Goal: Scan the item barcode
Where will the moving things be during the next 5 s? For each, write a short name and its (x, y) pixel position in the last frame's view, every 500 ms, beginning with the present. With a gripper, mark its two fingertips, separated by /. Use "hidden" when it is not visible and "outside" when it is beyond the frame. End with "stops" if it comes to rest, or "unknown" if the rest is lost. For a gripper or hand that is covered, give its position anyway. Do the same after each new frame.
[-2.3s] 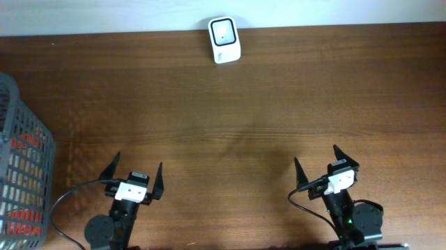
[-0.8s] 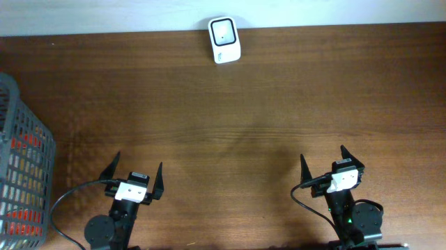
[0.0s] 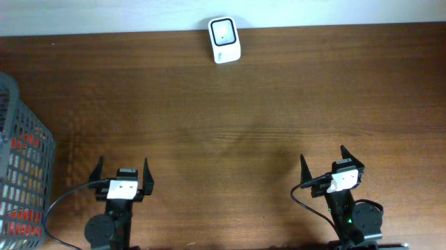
left gripper: (102, 156)/(146, 158) (106, 152)/(151, 156) (96, 137)/(149, 149) (91, 94)/(136, 113) (70, 94)/(85, 96) outside outside outside outside outside outside

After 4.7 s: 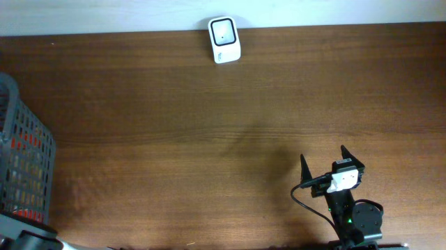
white tube with gold cap: hidden hidden (58, 72) (173, 110) (206, 133) (213, 135) stops
orange spaghetti packet: (24, 184) (24, 184) (24, 184) (24, 184) (24, 184) (24, 184) (24, 184) (24, 184) (22, 183) hidden (15, 69)
left gripper: outside outside (42, 72)/(56, 64) (163, 96)/(178, 95) (192, 117)/(210, 116) (192, 109)/(210, 108) outside outside outside outside outside

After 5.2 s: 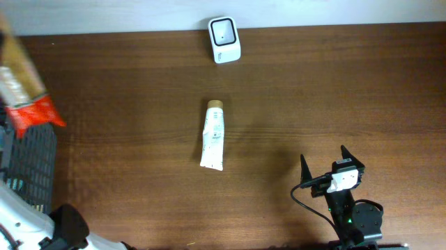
orange spaghetti packet: (15, 69) (116, 107) (179, 133) (181, 138) stops
small teal tissue pack: hidden hidden hidden hidden hidden hidden hidden hidden (47, 49) (135, 109) (152, 147)
left gripper: outside outside (155, 102)/(174, 102) (138, 81)/(162, 79) outside outside outside outside (35, 56)/(53, 54) (127, 107)/(142, 108) (145, 124)/(163, 124)

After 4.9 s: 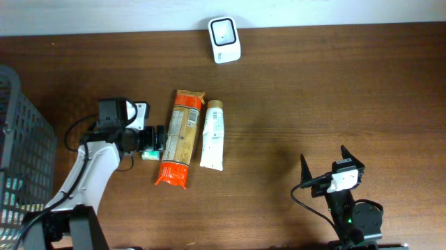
orange spaghetti packet: (181, 138) (181, 138) (181, 138) (181, 138) (181, 138) (181, 138) (181, 138) (181, 138) (181, 138) (184, 138) (193, 138)
small teal tissue pack: (151, 147) (152, 147) (152, 147) (152, 147) (152, 147) (152, 147) (152, 147) (152, 147) (152, 147) (156, 146) (168, 144)
teal pouch: (13, 190) (13, 190) (13, 190) (13, 190) (13, 190) (13, 190) (13, 190) hidden (37, 111) (124, 127) (156, 135)
left gripper: (145, 139)/(163, 139) outside outside outside outside outside outside outside outside (118, 117)/(129, 115) (150, 115)/(162, 113)

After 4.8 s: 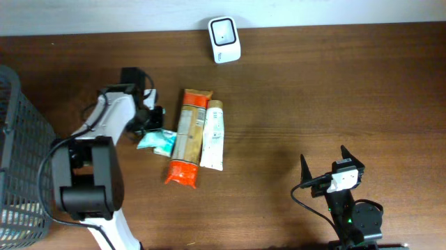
white tube with gold cap: (213, 135) (223, 136) stops
orange spaghetti packet: (190, 138) (199, 138) stops
small teal tissue pack: (165, 144) (175, 144) (175, 144) (175, 144) (175, 144) (175, 144) (175, 144) (175, 144) hidden hidden hidden
pale yellow snack bag: (17, 221) (17, 221) (17, 221) (17, 221) (17, 221) (17, 221) hidden (10, 90) (79, 112) (164, 140) (182, 146)
left gripper: (151, 128)/(161, 126) (148, 89)/(164, 87) outside outside outside outside outside outside outside (178, 131)/(190, 129) (136, 82)/(152, 80)

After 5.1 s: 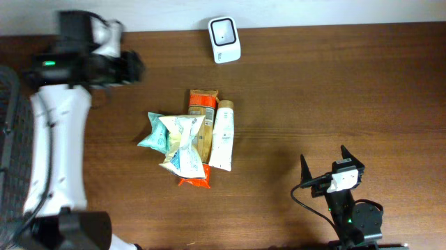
small teal tissue pack: hidden hidden hidden hidden hidden hidden hidden (57, 94) (195, 131) (251, 144) (252, 142)
left gripper: (125, 69)/(142, 68) outside outside outside outside outside outside outside (242, 138)/(257, 136) (194, 98)/(210, 98) (120, 74)/(137, 73)

